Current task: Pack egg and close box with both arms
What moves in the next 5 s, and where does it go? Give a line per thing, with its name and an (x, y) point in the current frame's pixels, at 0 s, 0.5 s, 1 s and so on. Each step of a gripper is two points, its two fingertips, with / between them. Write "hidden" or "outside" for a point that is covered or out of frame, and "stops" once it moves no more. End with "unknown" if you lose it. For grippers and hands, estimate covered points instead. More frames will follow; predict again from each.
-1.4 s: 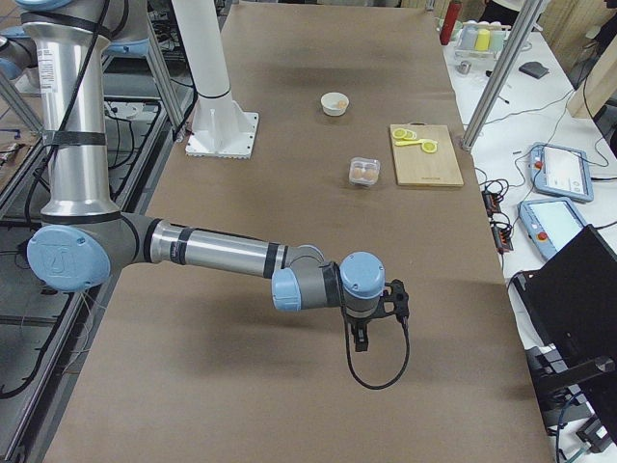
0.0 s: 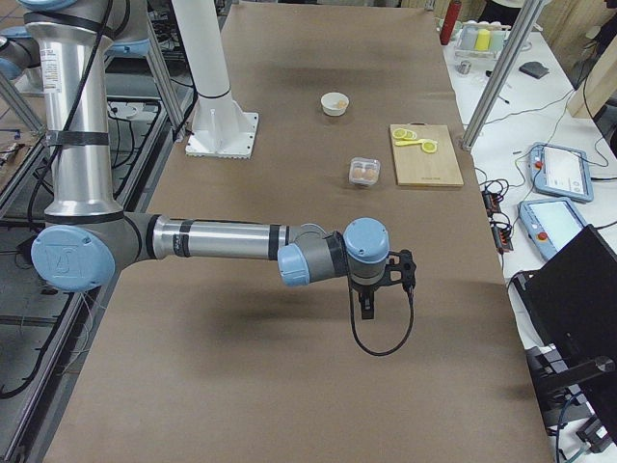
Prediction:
robot's left gripper: outside outside outside outside outside/(355, 6) (357, 24)/(354, 31) (353, 45)/(348, 52) (350, 57)/(343, 63) (354, 71)/(346, 77) (354, 80)/(346, 85) (350, 84)/(341, 90)

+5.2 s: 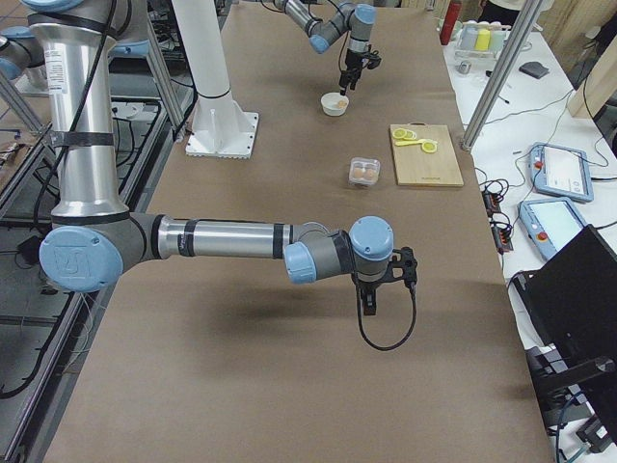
robot's left gripper: (348, 87)/(339, 92) (346, 88)/(336, 94) (343, 92)/(334, 96) (341, 96)/(332, 101) stops

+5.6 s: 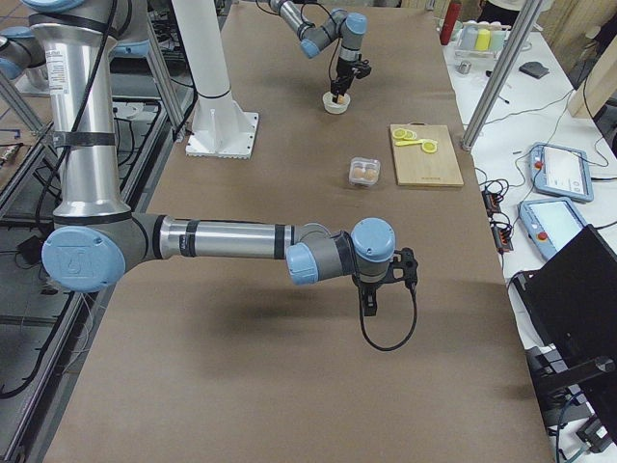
brown egg: (340, 99) (340, 95) (344, 97) (349, 105) (354, 116) (357, 125) (359, 132) (360, 139) (359, 145) (358, 151) (357, 155)
robot's left gripper: (337, 96)/(331, 99) (336, 91)/(331, 94) (340, 92)/(334, 96) (347, 101)/(341, 105) (355, 113)/(349, 116) (351, 126)/(345, 128) (350, 136)/(344, 139) (355, 140)/(350, 144) (361, 142)/(356, 146) (358, 149)/(353, 154) (353, 154)/(348, 160)

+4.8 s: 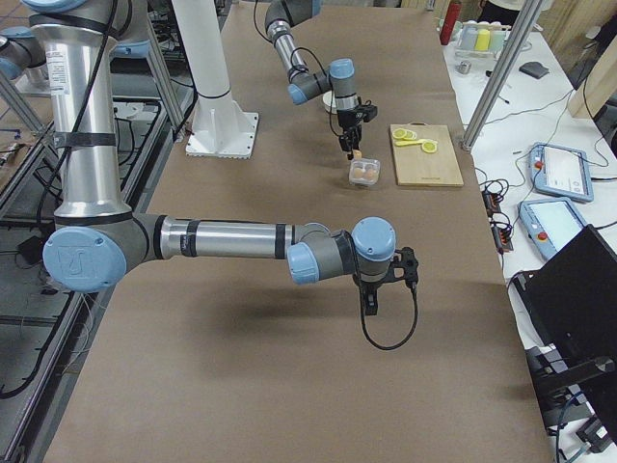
robot's left gripper: (355, 153)/(350, 158) (353, 156)/(348, 161) (357, 155)/(351, 160) (362, 152)/(358, 157) (364, 152)/(360, 158) (363, 153)/(359, 159) (361, 154)/(357, 160) (361, 153)/(356, 160) (362, 149)/(355, 159) (360, 134)/(353, 147) (365, 112)/(357, 123)

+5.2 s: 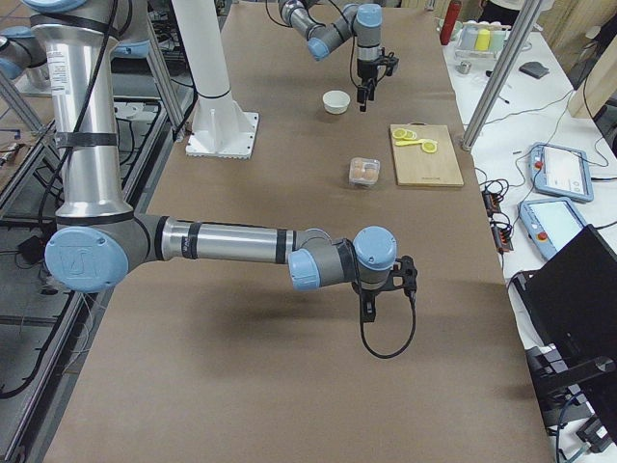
robot's left gripper: (368, 99)/(361, 109) (372, 66)/(364, 75) (374, 36)/(364, 45) (374, 14)/(365, 24) (369, 2)/(362, 12) outside/(359, 6) outside outside/(362, 0) outside stops
robot's right gripper: (363, 282)/(366, 314) (369, 281)/(372, 314) (373, 277)/(377, 308) (377, 262)/(378, 271) (376, 237)/(376, 237) (368, 215)/(368, 215) (378, 194)/(378, 194) (385, 184)/(385, 184) (385, 183)/(385, 183) (373, 185)/(373, 185) (366, 183)/(366, 183)

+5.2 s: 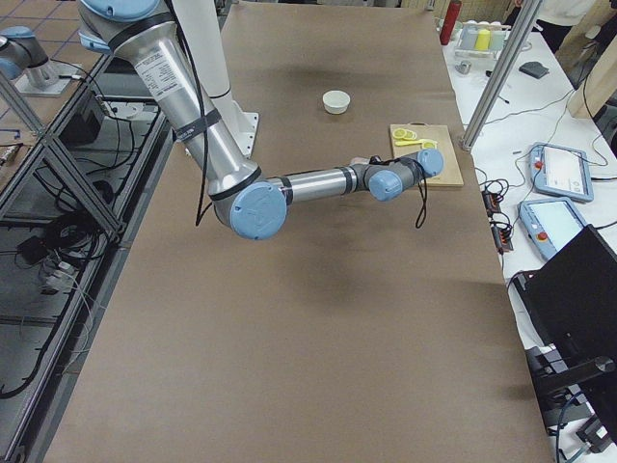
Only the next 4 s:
robot's right gripper: (364, 181)/(364, 181) (362, 175)/(362, 175) (365, 168)/(365, 168) (371, 160)/(371, 160) (373, 156)/(373, 156) (382, 160)/(382, 160) (402, 192)/(402, 192) (427, 245)/(427, 245) (429, 301)/(429, 301)

